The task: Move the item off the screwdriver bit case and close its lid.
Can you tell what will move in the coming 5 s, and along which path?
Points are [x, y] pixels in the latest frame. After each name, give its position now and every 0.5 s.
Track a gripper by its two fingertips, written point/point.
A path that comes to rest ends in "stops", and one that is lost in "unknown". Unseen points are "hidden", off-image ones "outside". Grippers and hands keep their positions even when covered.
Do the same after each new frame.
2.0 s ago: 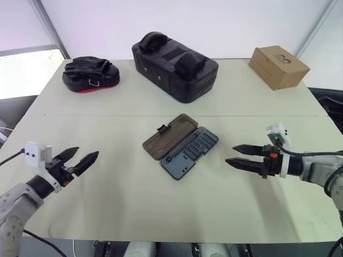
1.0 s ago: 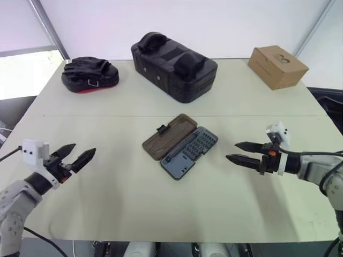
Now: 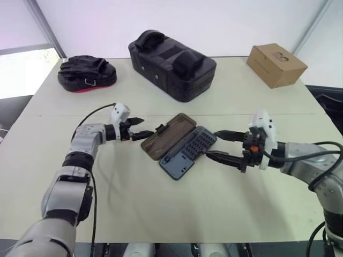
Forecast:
screwdriver bit case with translucent lid: [181, 146] [180, 150] [180, 155] [181, 165] [180, 169] [181, 166] [181, 166] [181, 166] [180, 166] stops
left gripper: [144, 120]/[155, 133] [151, 126]/[157, 136] [157, 133]/[158, 138] [167, 139]/[165, 141] [168, 142]/[166, 144] [167, 141]/[165, 143] [167, 127]/[168, 145] [160, 122]/[165, 142] [154, 150]/[157, 161] [161, 178]/[158, 181] [163, 185]/[160, 188]
right gripper: [214, 133]/[204, 153] [214, 137]/[204, 155] [216, 139]/[206, 158] [223, 146]/[214, 167] [223, 149]/[213, 170] [222, 149]/[213, 169] [221, 148]/[212, 168] [220, 142]/[211, 161] [213, 130]/[204, 148] [203, 125]/[195, 143] [199, 128]/[194, 143]

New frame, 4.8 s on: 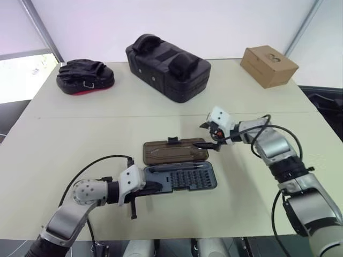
left gripper: [162, 185]/[160, 189] [163, 184]/[160, 187] [163, 182]/[161, 186] [165, 183]/[162, 186] [170, 184]/[167, 187] [132, 152]/[130, 155] [141, 141]/[140, 144] [150, 138]/[149, 141] [153, 137]/[151, 139] [161, 135]/[159, 138] [162, 136]/[161, 138]
right gripper: [199, 126]/[192, 145] [199, 131]/[195, 142] [198, 135]/[198, 139] [200, 133]/[201, 136] [202, 135]/[203, 137] [201, 135]/[202, 137] [199, 134]/[200, 135] [199, 133]/[200, 134] [202, 120]/[197, 139] [218, 104]/[209, 121] [218, 104]/[209, 121]

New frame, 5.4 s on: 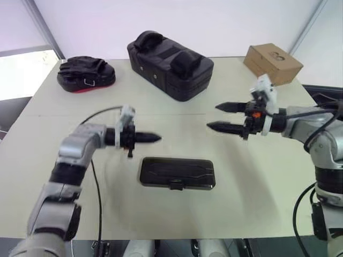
screwdriver bit case with translucent lid: [177, 173] [176, 173] [176, 173] [176, 173] [176, 172] [174, 173] [170, 175] [168, 175] [168, 173] [172, 170] [176, 167]
left gripper: [161, 137]/[160, 139] [172, 134]/[171, 136] [183, 146]/[181, 148] [185, 153]/[183, 155] [183, 157]/[181, 159] [181, 158]/[178, 160] [179, 160]/[177, 161] [179, 159]/[177, 161] [179, 158]/[177, 159] [182, 152]/[180, 154] [189, 145]/[187, 147]
right gripper: [215, 107]/[206, 125] [193, 153]/[190, 165] [177, 183]/[176, 187] [170, 183]/[169, 187] [169, 182]/[170, 186] [168, 183]/[168, 186] [164, 188]/[165, 191] [163, 190]/[164, 193] [164, 190]/[166, 192] [171, 183]/[172, 186] [175, 176]/[177, 180]

